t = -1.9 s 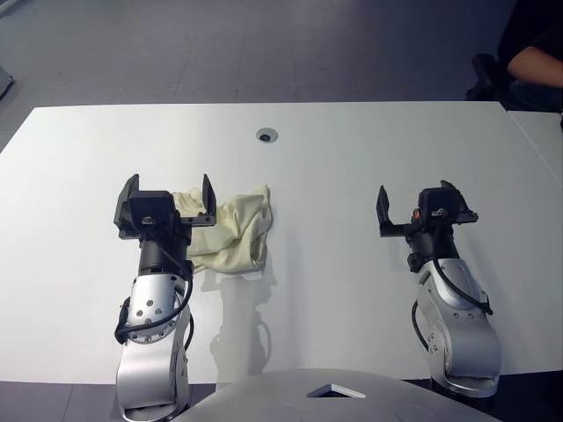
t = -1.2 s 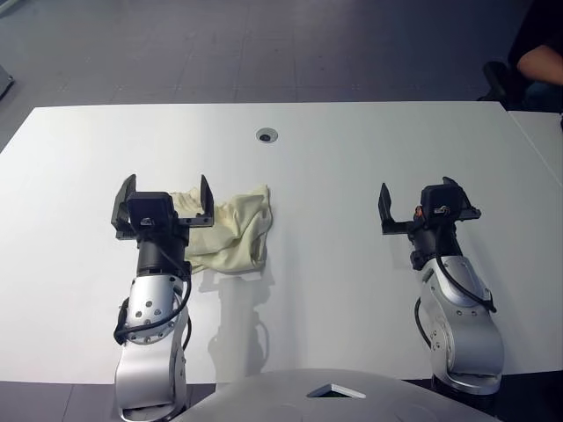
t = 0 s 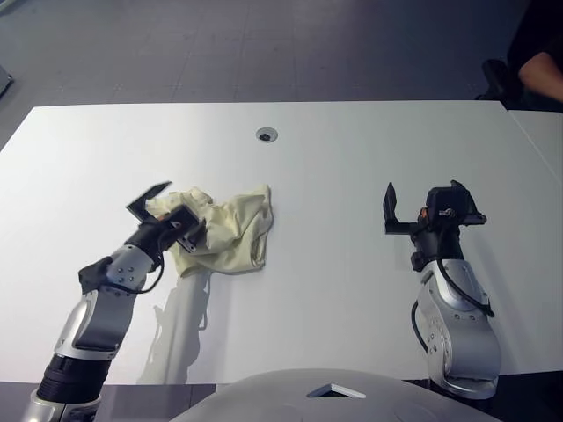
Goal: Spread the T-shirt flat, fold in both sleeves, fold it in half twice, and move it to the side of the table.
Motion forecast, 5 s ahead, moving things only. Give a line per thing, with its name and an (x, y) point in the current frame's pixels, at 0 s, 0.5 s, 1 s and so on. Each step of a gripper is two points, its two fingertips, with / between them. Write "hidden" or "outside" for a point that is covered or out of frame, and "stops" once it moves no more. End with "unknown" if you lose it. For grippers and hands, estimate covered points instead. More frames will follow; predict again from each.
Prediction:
pale yellow T-shirt: (217, 231) (246, 246) (262, 254) stops
left gripper: (171, 182)/(205, 220) (210, 198)/(246, 233) (223, 179)/(259, 215) (229, 186)/(244, 220) (238, 206)/(245, 238) (237, 218)/(244, 242) (237, 223)/(242, 235) (241, 235)/(245, 244) (249, 245)/(253, 255) (257, 253)/(261, 264) (261, 260)/(263, 271)
right gripper: (391, 182)/(452, 180) (389, 179)/(451, 177) (388, 177)/(449, 175) (386, 174)/(447, 171) (385, 173)/(445, 171) (383, 173)/(444, 171) (381, 173)/(441, 170) (377, 158)/(434, 144) (343, 186)/(376, 157) (302, 224)/(305, 180) (289, 237)/(283, 196)

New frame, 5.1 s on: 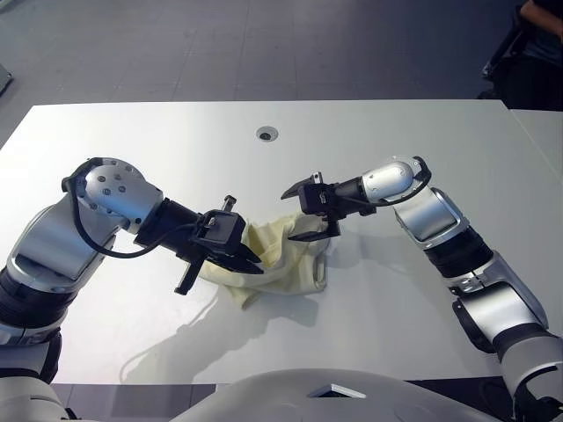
pale yellow T-shirt: (266, 254) (265, 255) (276, 241) (286, 227) (292, 200) (291, 156) (290, 111) (294, 72) (297, 89) (293, 174) (291, 231)
left gripper: (261, 261)/(263, 273) (259, 261)/(262, 273) (255, 222)/(259, 233) (251, 183)/(256, 194) (248, 160)/(254, 171) outside outside outside outside (252, 183)/(255, 190) (252, 288)/(252, 299)
right gripper: (288, 238)/(281, 199) (291, 239)/(286, 221) (311, 208)/(311, 192) (330, 177)/(336, 163) (342, 158)/(351, 145) outside outside outside outside (344, 195)/(350, 186) (350, 292)/(351, 280)

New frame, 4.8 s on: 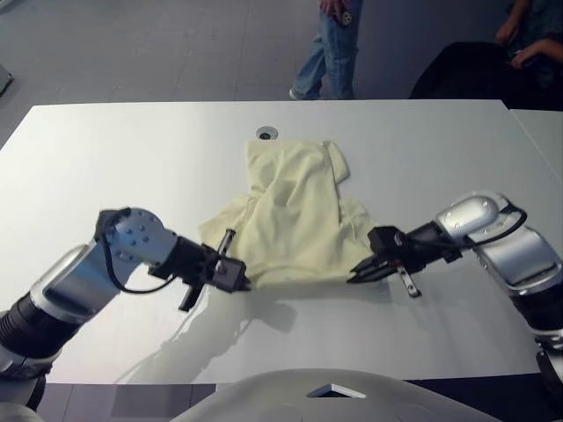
pale yellow T-shirt: (292, 223) (290, 242) (288, 258) (288, 258) (288, 259) (289, 259) (291, 257) stops
left gripper: (250, 281)/(252, 288) (256, 299)/(253, 314) (259, 297)/(253, 321) (250, 217)/(254, 255) (248, 179)/(255, 225) (253, 195)/(255, 240) stops
right gripper: (347, 281)/(351, 272) (354, 309)/(351, 293) (358, 314)/(351, 293) (346, 229)/(354, 204) (340, 182)/(355, 153) (350, 185)/(362, 148) (359, 167)/(364, 121) (368, 176)/(373, 132) (365, 195)/(372, 154) (352, 205)/(355, 164) (350, 200)/(354, 161)

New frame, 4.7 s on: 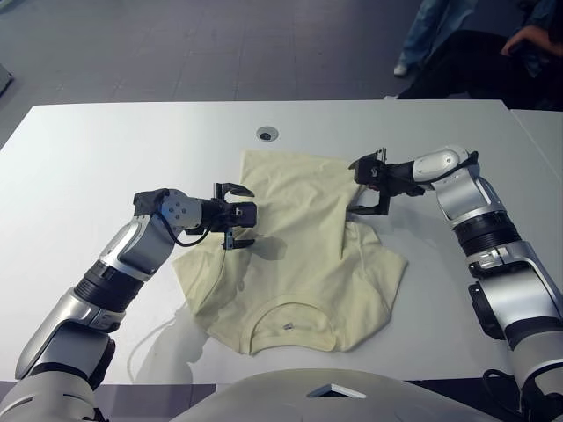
left gripper: (255, 196)/(255, 241) (254, 197)/(255, 241) (253, 197)/(256, 242) (252, 198)/(256, 243) (245, 173)/(254, 217) (238, 148)/(252, 191) (227, 137)/(244, 180) (214, 136)/(232, 178) (197, 189)/(219, 213) (180, 242)/(205, 247) (167, 282)/(192, 273)
right gripper: (347, 208)/(348, 168) (353, 194)/(358, 157) (359, 180)/(368, 146) (365, 166)/(377, 135) (368, 201)/(376, 163) (372, 236)/(374, 191) (378, 258)/(377, 210) (387, 273)/(381, 223) (375, 251)/(386, 222) (363, 230)/(390, 220) (353, 213)/(393, 219)

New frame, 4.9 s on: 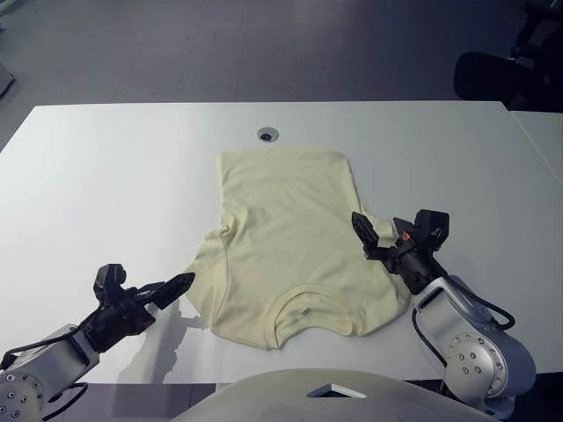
pale yellow T-shirt: (291, 249) (285, 248) (278, 247) (272, 248) (275, 247) (282, 246) (286, 246) (285, 246) (286, 245) (292, 246) (298, 246)
left gripper: (167, 284)/(194, 274) (166, 277)/(183, 270) (164, 269)/(172, 265) (162, 260)/(167, 257) (178, 241)/(182, 238) (227, 246)/(231, 245) (256, 248)/(264, 249) (209, 232)/(234, 222) (171, 220)/(209, 202) (170, 224)/(207, 205) (168, 229)/(205, 209)
right gripper: (354, 213)/(394, 219) (352, 212)/(390, 220) (350, 211)/(387, 222) (355, 209)/(390, 222) (356, 210)/(391, 224) (353, 207)/(388, 222) (348, 208)/(383, 222) (355, 236)/(386, 245) (363, 259)/(389, 264) (376, 260)/(393, 263) (388, 261)/(396, 262)

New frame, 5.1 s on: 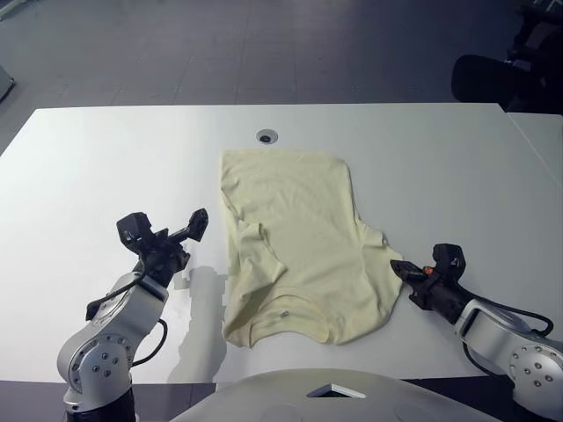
pale yellow T-shirt: (299, 246) (294, 245) (288, 245) stops
left gripper: (168, 229)/(205, 209) (176, 229)/(216, 214) (185, 229)/(226, 219) (176, 225)/(221, 240) (186, 240)/(228, 260) (191, 242)/(229, 269) (192, 236)/(228, 271) (215, 253)/(230, 301) (238, 280)/(234, 331) (242, 300)/(238, 335) (246, 320)/(243, 338)
right gripper: (391, 261)/(397, 262) (363, 245)/(372, 245) (335, 229)/(348, 228) (360, 241)/(384, 225) (358, 261)/(388, 229) (354, 266)/(386, 226) (349, 261)/(381, 219) (350, 291)/(363, 244) (353, 323)/(347, 278) (353, 323)/(347, 293) (353, 324)/(347, 307)

